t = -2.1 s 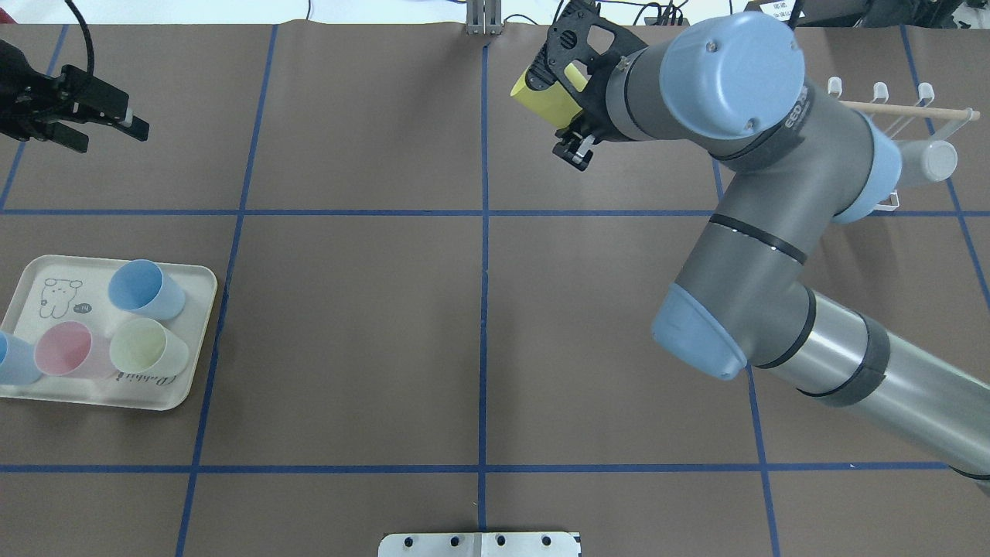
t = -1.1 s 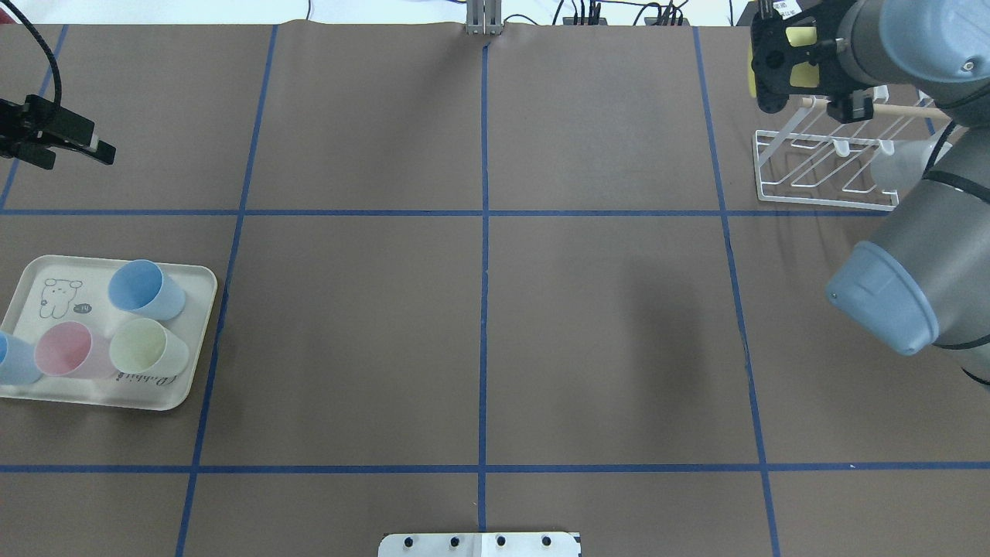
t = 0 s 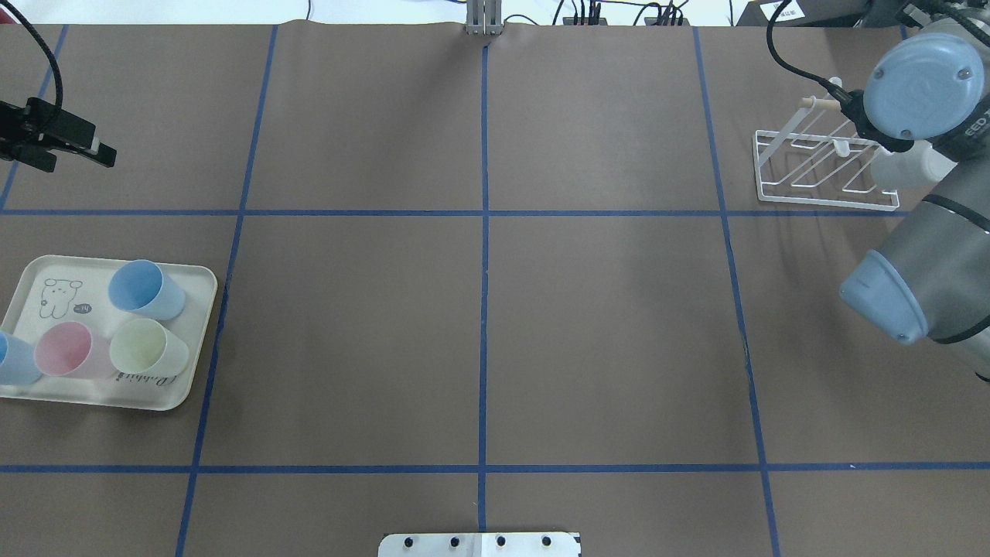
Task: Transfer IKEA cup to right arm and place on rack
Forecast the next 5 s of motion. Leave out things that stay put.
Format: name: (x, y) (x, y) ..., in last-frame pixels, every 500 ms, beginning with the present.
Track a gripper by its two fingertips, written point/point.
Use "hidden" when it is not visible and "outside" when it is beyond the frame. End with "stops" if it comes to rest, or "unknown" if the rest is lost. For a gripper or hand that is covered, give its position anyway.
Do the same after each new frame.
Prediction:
yellow cup: hidden hidden (956, 82) (949, 93) (944, 102) (933, 108) (931, 108) hidden (871, 162) stops
robot's left gripper: (56, 163)/(111, 159) (55, 166)/(111, 161) (54, 169)/(110, 165) (54, 169)/(110, 165) (55, 170)/(110, 166) (55, 170)/(110, 165) (55, 170)/(111, 165) (56, 170)/(111, 165) (48, 172)/(104, 170) (22, 182)/(82, 190) (51, 222)/(111, 234)
robot's right gripper: outside/(947, 17) (983, 74)/(942, 43) (979, 93)/(938, 63) (972, 104)/(931, 75) (968, 113)/(927, 85) (959, 117)/(918, 90) (961, 121)/(909, 87) (959, 122)/(901, 83) (917, 117)/(869, 70) (855, 154)/(845, 88) (779, 179)/(808, 115)

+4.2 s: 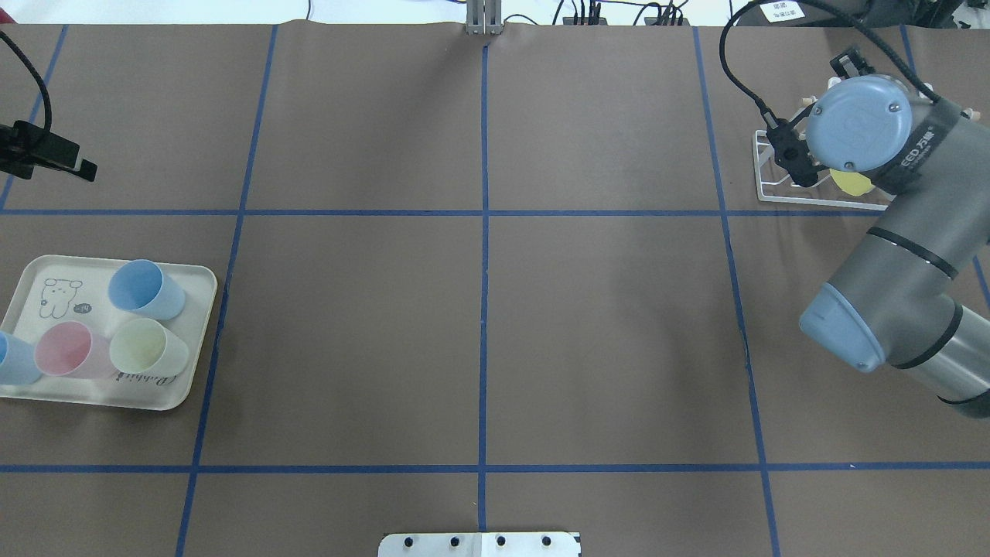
light blue cup: (147, 289) (147, 289) (147, 289) (147, 289) (147, 289) (150, 289) (154, 287) (152, 269) (164, 215) (233, 172) (296, 134)
robot's left gripper: (34, 172)/(92, 174) (31, 200)/(91, 210) (62, 235)/(121, 248) (80, 265)/(140, 275) (86, 271)/(137, 279) (112, 277)/(125, 279) (124, 282)/(125, 282) (111, 262)/(112, 262) (123, 212)/(124, 211) (192, 177)/(193, 176) (253, 144)/(253, 143)
robot's right gripper: (894, 130)/(859, 75) (827, 168)/(834, 99) (746, 181)/(788, 124) (703, 173)/(758, 130) (694, 173)/(748, 132) (691, 175)/(746, 133) (691, 175)/(746, 134) (690, 177)/(744, 135) (670, 172)/(722, 129) (604, 152)/(652, 106) (531, 146)/(575, 97)

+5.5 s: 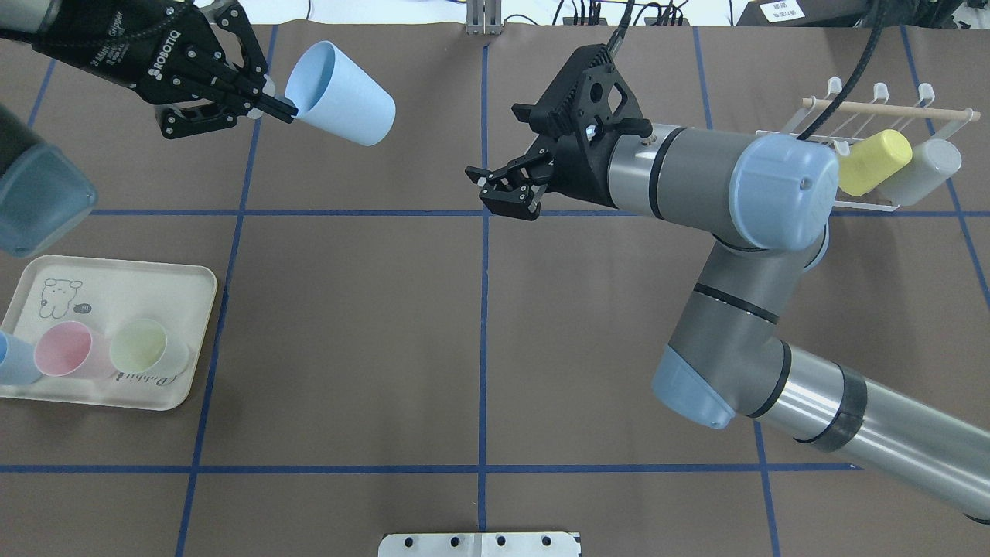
light blue cup: (340, 94) (364, 90) (385, 109) (405, 128) (420, 142) (428, 150) (432, 152) (433, 148) (435, 148) (438, 150) (449, 146)
robot's left gripper: (292, 112)/(293, 111) (314, 107)/(314, 106) (341, 134)/(341, 133) (360, 149)/(360, 148) (369, 159)/(370, 158) (378, 167)/(379, 166) (380, 170)/(381, 169) (381, 171)/(381, 170) (383, 169)/(384, 168) (383, 170)/(388, 164) (361, 189)/(404, 134)
robot's right gripper: (471, 173)/(513, 116) (443, 200)/(480, 133) (426, 206)/(464, 136) (425, 206)/(463, 134) (425, 206)/(462, 131) (423, 206)/(461, 130) (423, 204)/(459, 130) (422, 191)/(455, 130) (424, 193)/(454, 137) (427, 193)/(456, 142) (431, 196)/(459, 145)

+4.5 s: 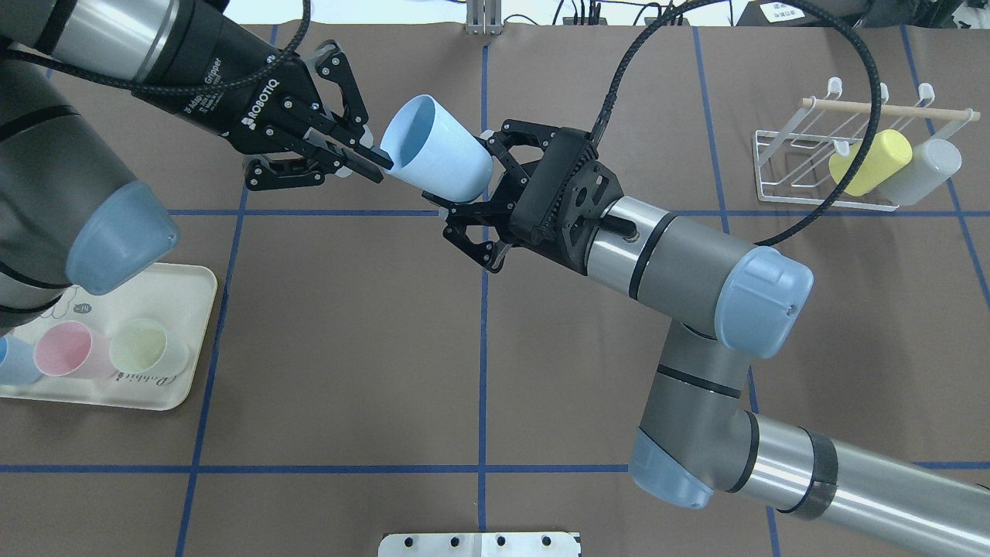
light blue cup: (438, 150) (449, 146) (460, 142) (502, 122) (591, 85) (697, 54) (782, 39) hidden hidden (869, 94) hidden
robot's left gripper: (383, 170)/(388, 164) (362, 189)/(404, 134) (329, 202)/(388, 136) (259, 205)/(314, 159) (202, 206)/(254, 171) (196, 207)/(248, 173) stops
robot's right gripper: (427, 193)/(456, 142) (431, 196)/(459, 145) (444, 193)/(471, 144) (493, 170)/(521, 123) (600, 134)/(624, 87) (716, 93)/(729, 41) (828, 51)/outside (882, 60)/(850, 19) (900, 95)/(862, 62) (894, 101)/(856, 70) (889, 99)/(852, 69)

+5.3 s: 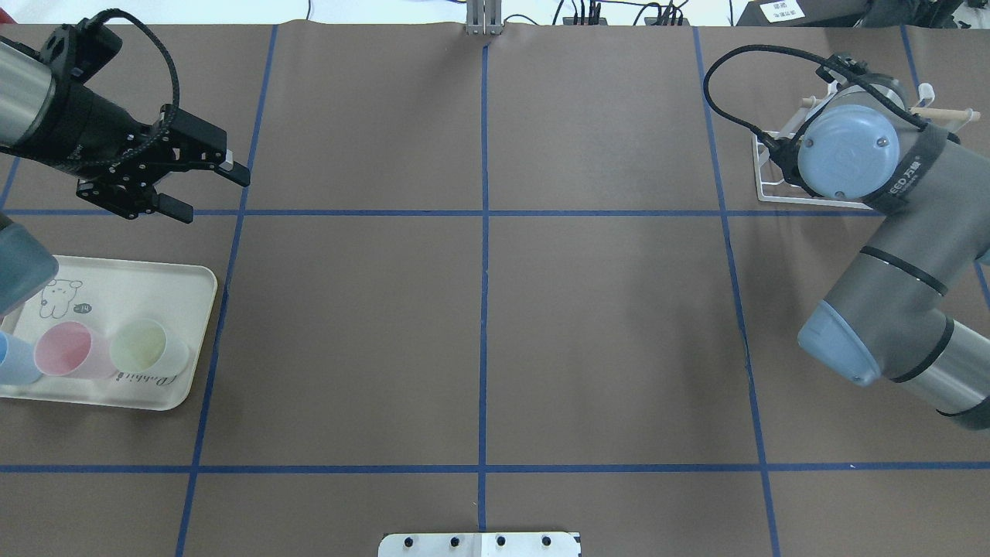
robot's left gripper: (196, 213)/(247, 180) (196, 213)/(248, 180) (196, 213)/(248, 180) (196, 213)/(247, 180) (196, 214)/(248, 180) (196, 213)/(248, 180) (178, 219)/(230, 201) (118, 237)/(170, 239) (19, 264)/(73, 279) outside outside
robot's right gripper: (893, 102)/(858, 72) (891, 104)/(856, 76) (895, 106)/(859, 78) (896, 109)/(860, 82) (899, 117)/(849, 75) (891, 118)/(844, 74) (843, 153)/(824, 93) (784, 181)/(800, 117) (726, 190)/(767, 137) (686, 183)/(737, 139) (667, 177)/(721, 140)

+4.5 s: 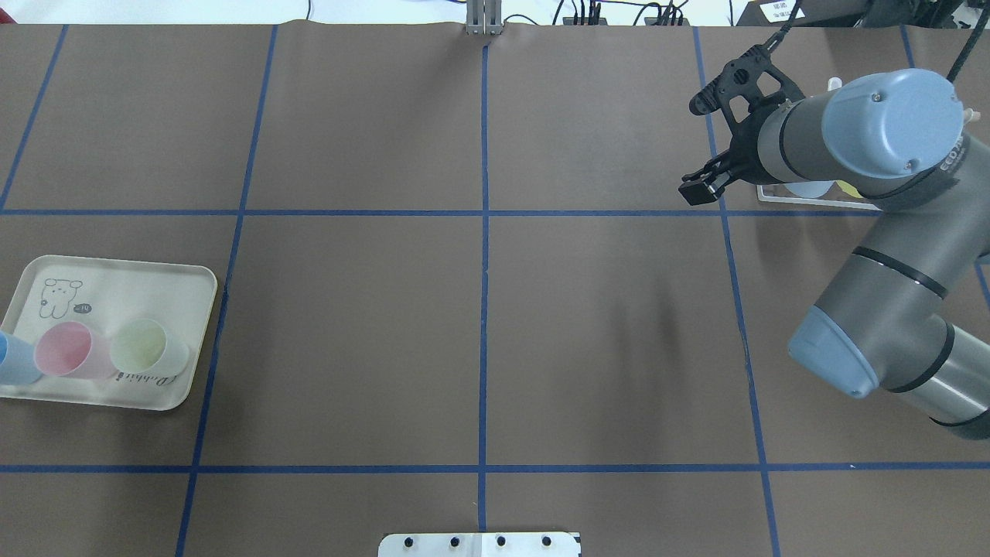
light blue cup: (6, 357) (6, 357) (6, 357) (5, 355) (2, 320) (8, 271) (60, 194) (139, 130) (189, 85) (233, 97) (269, 107)
robot's left gripper: outside outside outside outside outside outside (19, 190)/(20, 190) (95, 136)/(96, 135) (142, 95)/(143, 94) (178, 104)/(179, 103) (217, 120)/(218, 119)
robot's right gripper: (687, 183)/(737, 140) (667, 177)/(721, 140) (665, 179)/(719, 142) (664, 180)/(718, 143) (663, 181)/(717, 143) (640, 179)/(692, 141) (610, 172)/(661, 132) (557, 148)/(608, 106) (488, 163)/(533, 115) (431, 203)/(474, 143) (395, 214)/(443, 151)

